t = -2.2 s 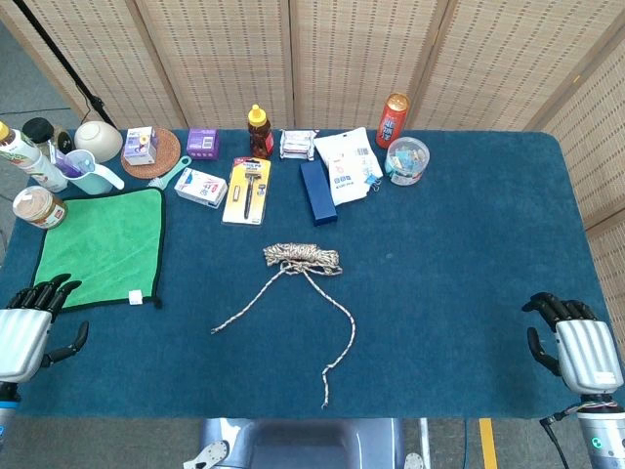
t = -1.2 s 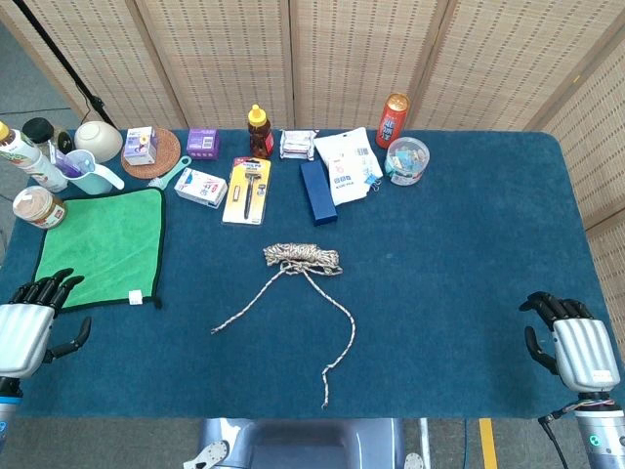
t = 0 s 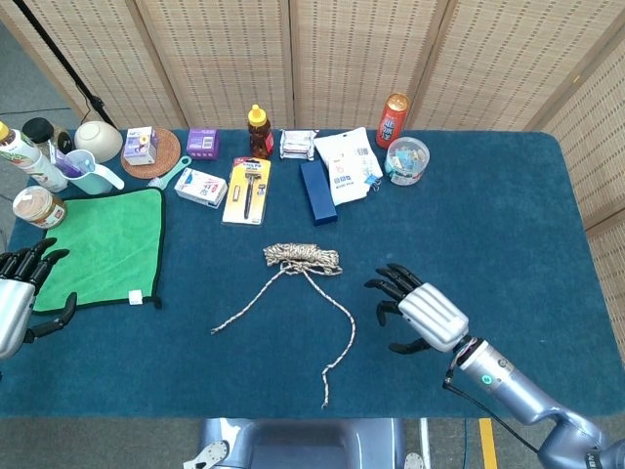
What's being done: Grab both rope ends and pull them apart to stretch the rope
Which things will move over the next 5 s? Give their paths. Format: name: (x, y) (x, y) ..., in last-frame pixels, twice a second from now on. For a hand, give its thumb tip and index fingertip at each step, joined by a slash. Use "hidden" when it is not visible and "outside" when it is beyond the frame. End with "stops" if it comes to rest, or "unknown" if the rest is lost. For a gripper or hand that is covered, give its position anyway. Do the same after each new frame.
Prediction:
left robot hand: (74, 293)/(68, 251) (79, 289)/(75, 246) (81, 288)/(77, 246) (85, 289)/(82, 247) (87, 291)/(85, 249) (87, 292)/(85, 250) (85, 293)/(83, 251) (85, 294)/(83, 252) (85, 294)/(83, 251) (85, 294)/(83, 252) (104, 302)/(105, 262)
right robot hand: (391, 347)/(382, 323) (369, 347)/(355, 325) (362, 345)/(348, 328) (353, 341)/(344, 330) (351, 339)/(342, 331) (349, 338)/(340, 332) (349, 340)/(341, 334) (349, 340)/(343, 336) (350, 339)/(344, 335) (349, 337)/(344, 332) (355, 328)/(348, 321)

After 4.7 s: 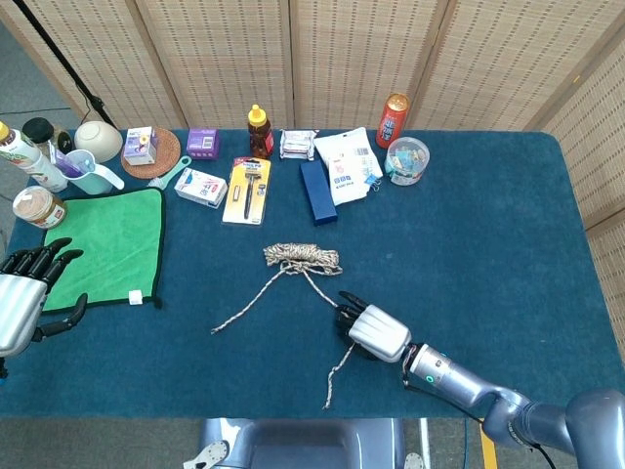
left robot hand: (85, 294)/(83, 252) (117, 308)/(120, 269) (168, 314)/(191, 290) (201, 319)/(227, 307) (215, 320)/(239, 310) (232, 318)/(257, 304) (248, 315)/(272, 305) (264, 318)/(282, 317) (262, 318)/(275, 316) (260, 317)/(270, 314) (259, 316)/(271, 312)
right robot hand: (349, 336)/(343, 330) (359, 322)/(352, 315) (373, 318)/(366, 309) (379, 317)/(372, 308) (382, 317)/(375, 308) (384, 317)/(377, 308) (389, 316)/(382, 306) stops

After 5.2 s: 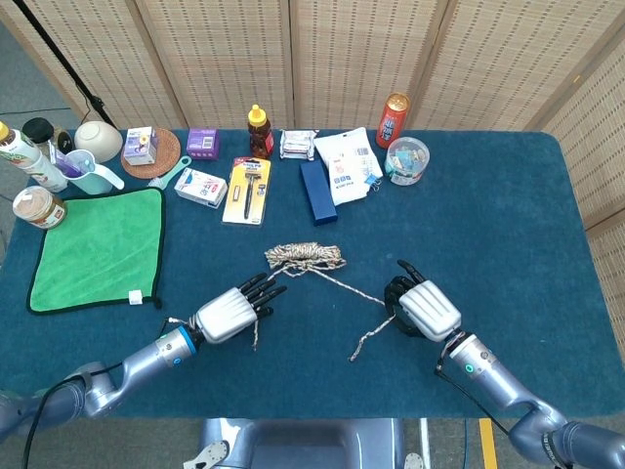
left robot hand: (259, 316)/(271, 312) (259, 316)/(270, 312) (259, 315)/(270, 311) (260, 316)/(270, 312) (262, 317)/(271, 314) (263, 318)/(271, 315) (262, 319)/(270, 315) (259, 318)/(267, 313) (247, 311)/(256, 304) (214, 291)/(223, 282) (181, 272)/(188, 262)
right robot hand: (394, 315)/(387, 305) (394, 316)/(388, 306) (395, 316)/(388, 306) (396, 317)/(390, 307) (397, 317)/(392, 307) (399, 317)/(393, 307) (399, 317)/(393, 307) (399, 316)/(393, 307) (400, 314)/(394, 305) (412, 301)/(407, 291) (437, 283)/(433, 272)

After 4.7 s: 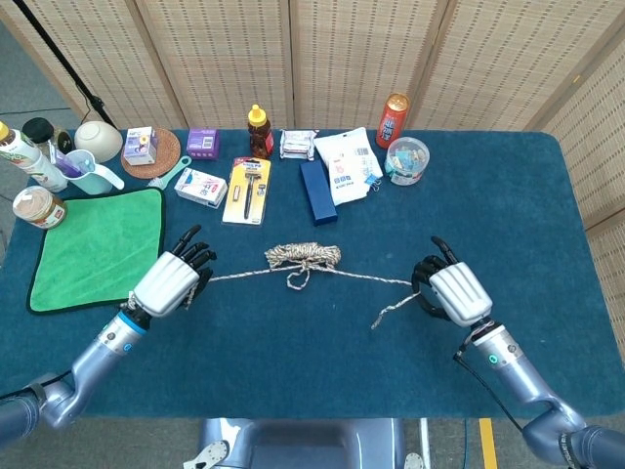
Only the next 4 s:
bundled beige rope: (307, 264) (305, 259) (304, 254) (302, 251) (301, 257) (301, 265) (301, 270) stops
left robot hand: (201, 283)/(210, 274) (167, 265)/(173, 255) (119, 249)/(124, 238) (79, 239)/(82, 228) (93, 242)/(97, 231) (158, 261)/(164, 251) (190, 288)/(209, 242) (170, 296)/(187, 230) (112, 315)/(113, 244)
right robot hand: (419, 294)/(414, 283) (448, 276)/(445, 265) (477, 264)/(476, 253) (501, 257)/(500, 247) (496, 260)/(495, 250) (455, 274)/(455, 263) (439, 290)/(430, 250) (464, 286)/(454, 247) (518, 294)/(512, 269)

